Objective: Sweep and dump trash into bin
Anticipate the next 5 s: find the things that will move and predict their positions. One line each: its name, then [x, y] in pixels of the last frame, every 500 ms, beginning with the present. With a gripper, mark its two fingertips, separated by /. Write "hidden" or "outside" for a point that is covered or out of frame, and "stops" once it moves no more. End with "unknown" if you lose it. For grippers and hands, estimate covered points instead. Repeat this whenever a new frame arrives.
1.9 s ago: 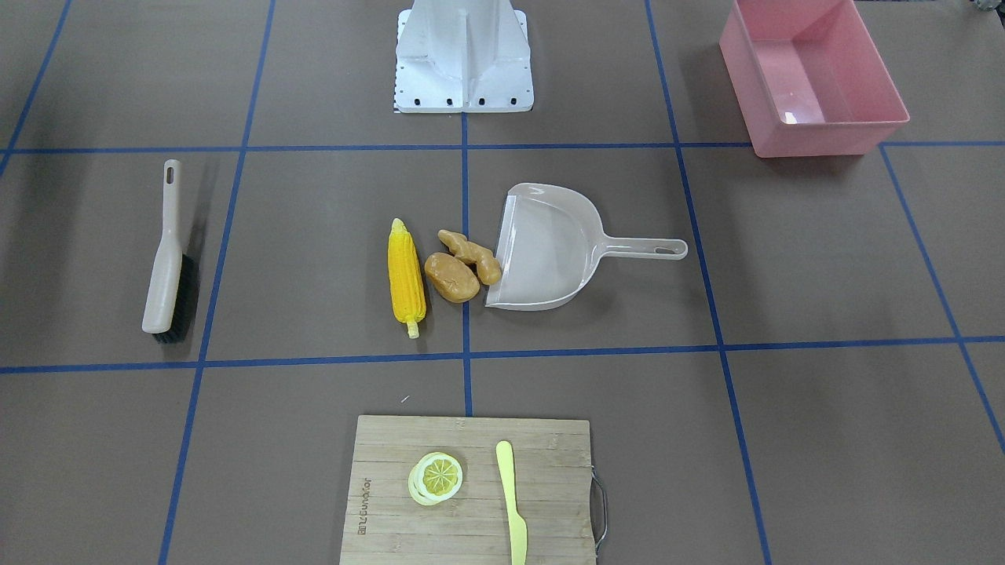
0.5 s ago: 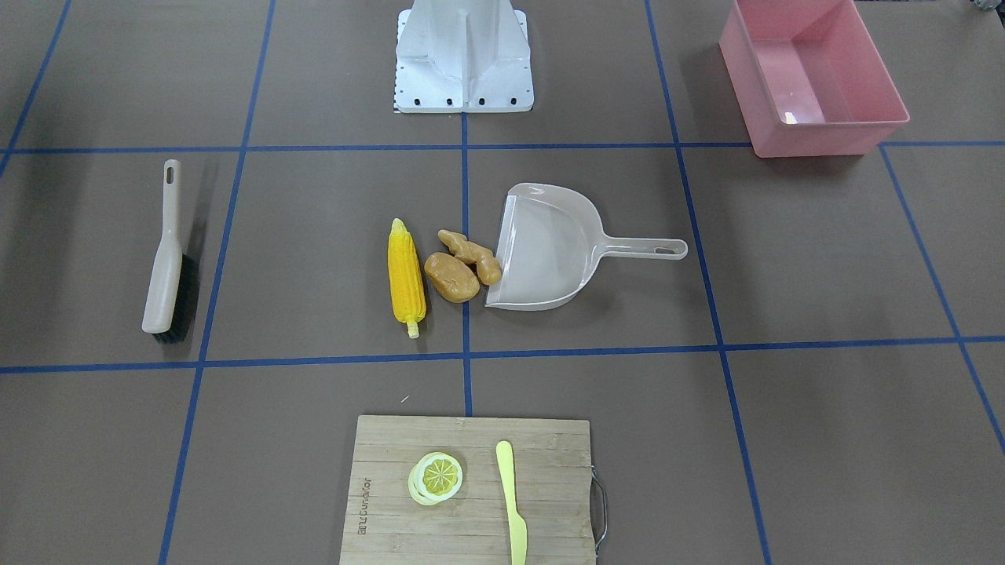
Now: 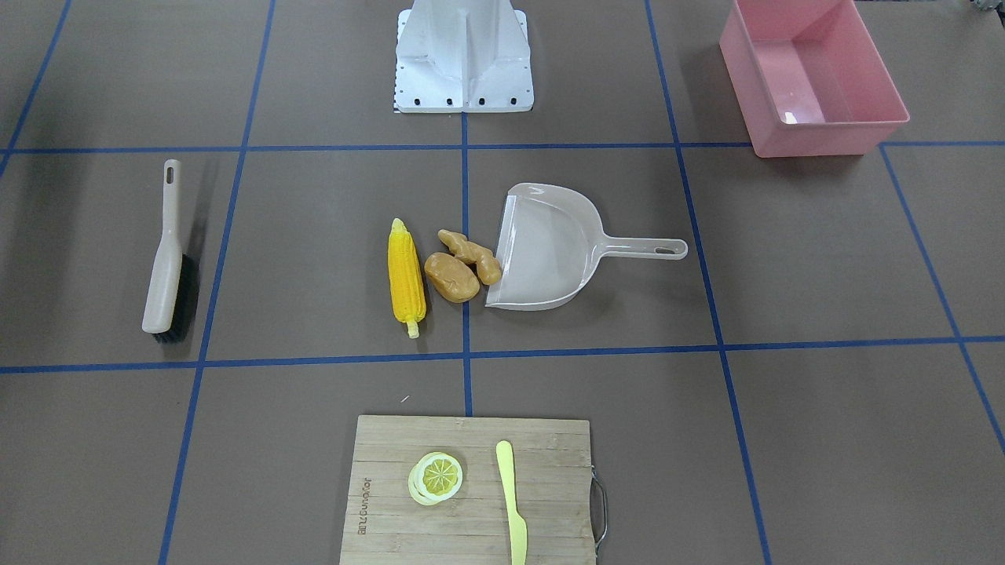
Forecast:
robot's left gripper: outside outside [942, 237]/[879, 209] [769, 244]/[723, 203] [729, 263]/[689, 220] [721, 273]/[687, 230] [718, 269]/[687, 226] [674, 257]/[654, 214] [652, 249]/[641, 203] [655, 252]/[644, 204] [658, 257]/[646, 207]
robot's right gripper: outside outside outside [51, 219]/outside [159, 211]/[101, 218] [194, 213]/[138, 221] [202, 218]/[147, 223] [210, 206]/[157, 210] [193, 204]/[160, 206] [193, 209]/[161, 211] [191, 215]/[176, 216]

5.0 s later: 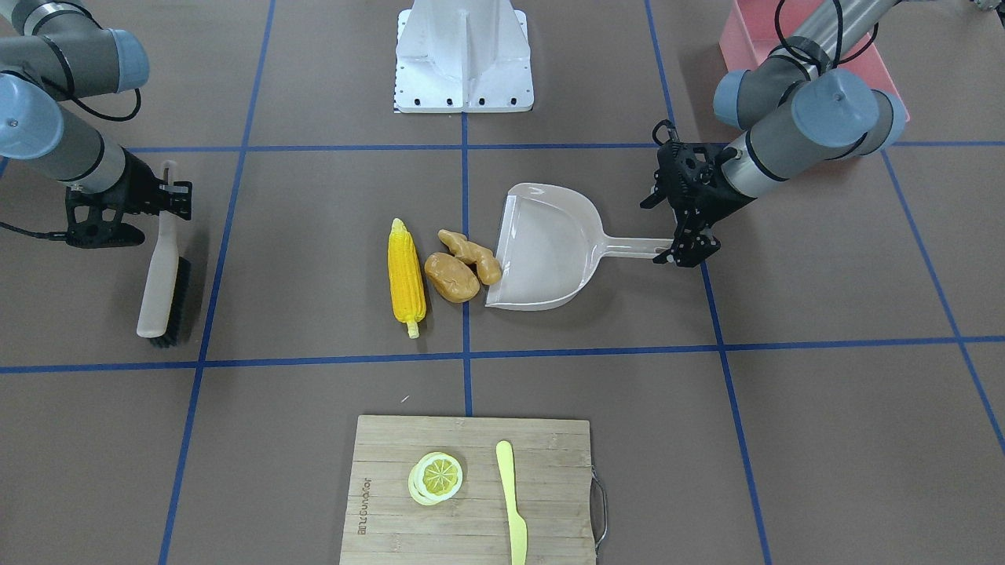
white hand brush with black bristles: [163, 268] [167, 264] [217, 255] [278, 252] [296, 266] [320, 273] [354, 268] [377, 270] [394, 271] [409, 264] [430, 254]
yellow corn cob: [405, 278] [405, 278] [405, 278] [405, 278] [405, 278] [405, 278] [405, 278] [411, 276] [421, 274] [438, 270] [458, 264]
brown potato: [451, 278] [451, 278] [451, 278] [451, 278] [451, 278] [451, 278] [451, 278] [451, 277] [455, 277] [467, 275] [488, 267]
tan ginger root: [471, 256] [471, 256] [471, 256] [471, 256] [471, 256] [471, 256] [471, 256] [472, 255] [474, 253] [481, 248] [494, 236]
robot's left gripper: [657, 259]/[646, 209] [656, 275]/[647, 226] stops
robot's right gripper: [191, 215]/[175, 216] [185, 206]/[169, 207] [242, 190]/[225, 193] [288, 185]/[272, 190] [305, 196]/[288, 200] [317, 216]/[300, 218] [355, 208]/[340, 209] [383, 213]/[368, 215] [396, 217]/[381, 219] [409, 209]/[395, 211] [425, 198]/[411, 200]

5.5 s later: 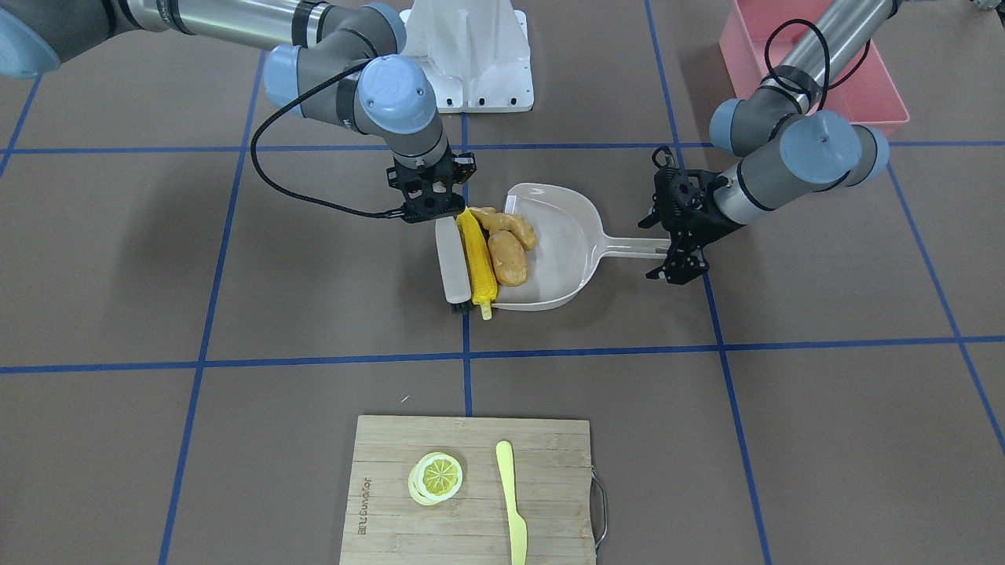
white hand brush with black bristles: [449, 245] [471, 235] [483, 231] [495, 227] [504, 225] [502, 226] [499, 225] [495, 222] [486, 219] [475, 216] [466, 212]
yellow corn cob: [477, 259] [499, 250] [511, 249] [523, 247] [532, 246] [532, 246] [532, 247] [532, 249] [531, 252] [528, 252] [523, 245]
brown potato: [507, 259] [533, 260] [545, 259] [556, 257] [566, 256] stops
tan ginger root: [506, 226] [519, 215] [528, 212] [537, 211] [545, 210] [545, 210] [544, 211] [544, 213] [542, 215] [539, 215] [536, 209]
robot's left gripper: [650, 274]/[644, 228] [650, 274]/[644, 228] [650, 271]/[643, 225] [650, 271]/[644, 226] [650, 267]/[644, 226] [648, 266]/[643, 225] [647, 264]/[642, 227] [644, 260]/[641, 231] [641, 254]/[639, 236] stops
robot's right gripper: [448, 191]/[434, 194] [472, 182]/[458, 185] [490, 177]/[476, 180] [501, 172]/[487, 175] [509, 169]/[495, 172] [508, 171]/[494, 174] [503, 171]/[489, 174] [500, 168]/[486, 171] [489, 164]/[475, 166] [473, 159]/[459, 161] [463, 155]/[449, 156]

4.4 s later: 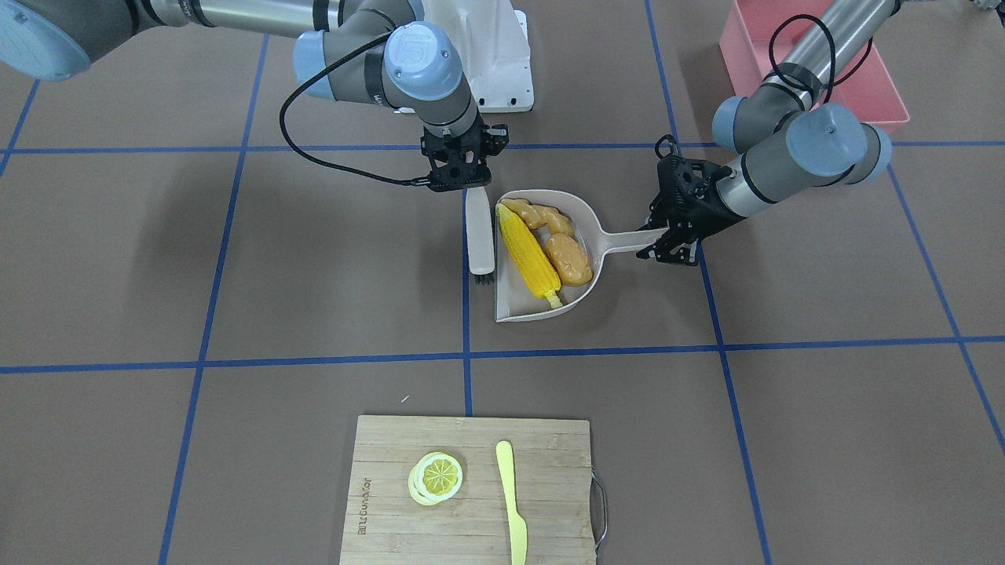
white hand brush with black bristles: [477, 217] [469, 213] [460, 210] [433, 206] [356, 203] [280, 200] [202, 201] [127, 210] [89, 197] [51, 184] [33, 178]
white dustpan: [561, 253] [556, 246] [551, 240] [563, 230] [617, 211] [671, 191] [735, 166] [815, 124] [838, 91] [862, 59] [867, 32]
yellow corn cob: [529, 254] [524, 247] [519, 240] [530, 230] [586, 211] [641, 193] [708, 168] [793, 129] [822, 96] [850, 62] [856, 36]
brown potato: [567, 259] [563, 253] [560, 247] [573, 238] [629, 218] [686, 198] [753, 170] [833, 122] [854, 84] [876, 46] [879, 18]
tan ginger root: [540, 217] [537, 210] [533, 204] [545, 195] [598, 177] [651, 160] [713, 136] [787, 94] [809, 62] [830, 29] [842, 11]
robot's left gripper: [640, 254]/[638, 236] [640, 253]/[638, 235] [636, 249]/[635, 231] [630, 237]/[629, 219] [640, 222]/[638, 204] [702, 203]/[697, 185] [820, 158]/[811, 140] [892, 100]/[879, 84] [923, 45]/[908, 31] [923, 8]/outside outside
robot's right gripper: [476, 160]/[462, 162] [465, 156]/[451, 157] [463, 154]/[449, 156] [457, 153]/[442, 155] [413, 133]/[398, 135] [336, 125]/[320, 126] [230, 147]/[213, 149] [155, 152]/[136, 153] [106, 131]/[87, 131] [78, 117]/[59, 117] [82, 110]/[64, 111]

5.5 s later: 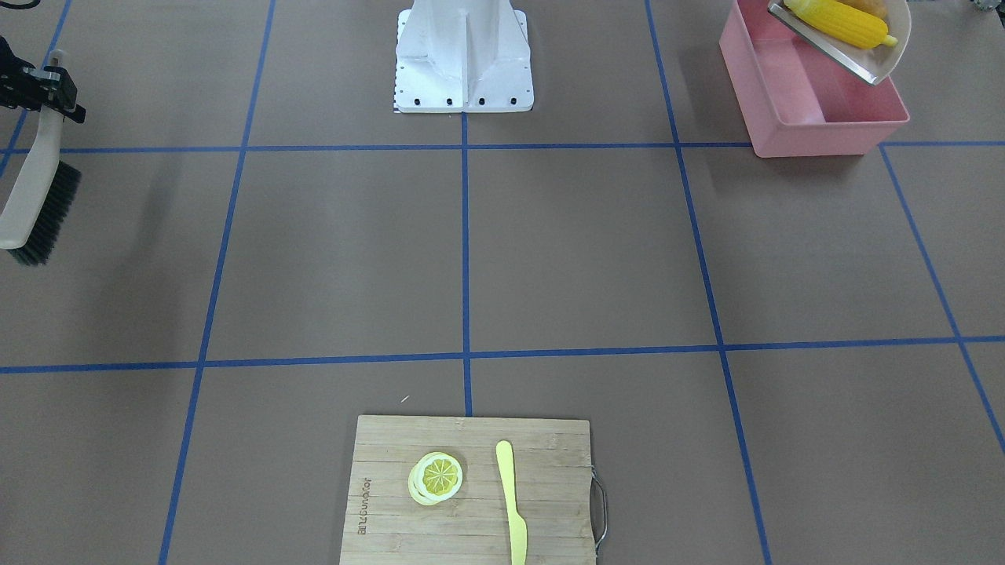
white hand brush with black bristles: [39, 180] [34, 205] [28, 229] [28, 246] [30, 260] [32, 273] [36, 277] [43, 278] [50, 278] stops
white dustpan: [851, 16] [852, 9] [853, 3] [863, 2] [876, 3] [887, 3] [883, 4] [882, 6] stops
yellow corn cob: [839, 19] [846, 10] [854, 2] [864, 0] [874, 0] [882, 0] [876, 1] [866, 34] [854, 79] [842, 124] [842, 124]
brown potato: [864, 3] hidden hidden hidden hidden hidden hidden hidden hidden [796, 102] [793, 101]
robot's right gripper: [84, 115]/[67, 115] [71, 144]/[54, 145] [56, 167]/[39, 169] [55, 191]/[39, 192] [57, 205]/[40, 206] [59, 215]/[43, 216] [62, 218]/[46, 219] [65, 221]/[49, 223] [79, 220]/[33, 224] [83, 218]/[26, 223] [84, 212]/[26, 219]

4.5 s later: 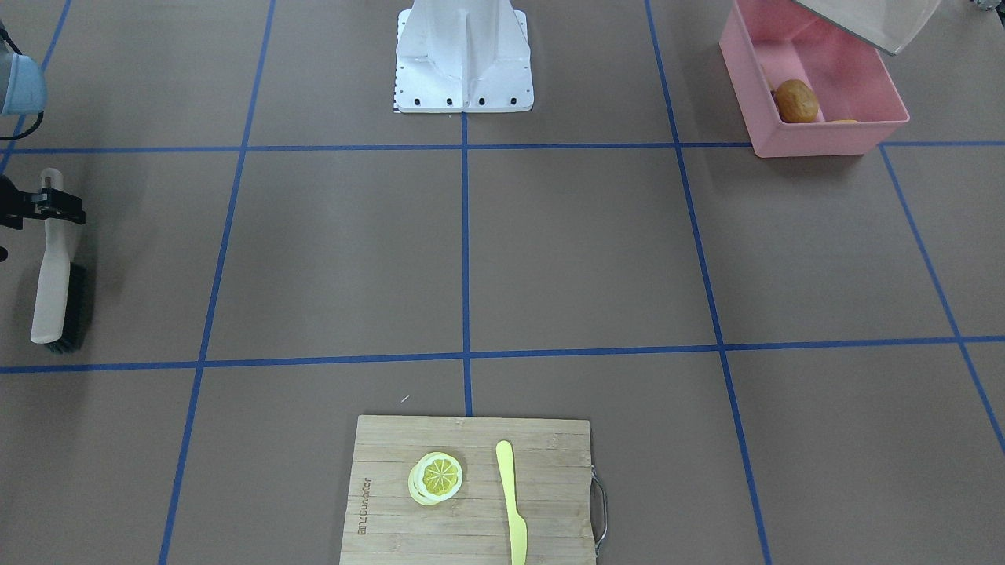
white dustpan: [879, 8] [875, 8] [874, 16] [870, 28] [854, 50] [807, 72] [750, 98] [686, 129] [644, 163] [616, 201] [587, 238]
robot's left gripper: outside outside outside outside [919, 7]/outside [888, 38]/[874, 25] [832, 78]/[822, 63] [768, 119]/[761, 103] [719, 164]/[714, 148] [687, 213]/[683, 196] [669, 238]/[666, 221]
robot's right gripper: [83, 218]/[26, 223] [84, 212]/[26, 219] [35, 210]/outside outside outside outside outside outside outside outside outside

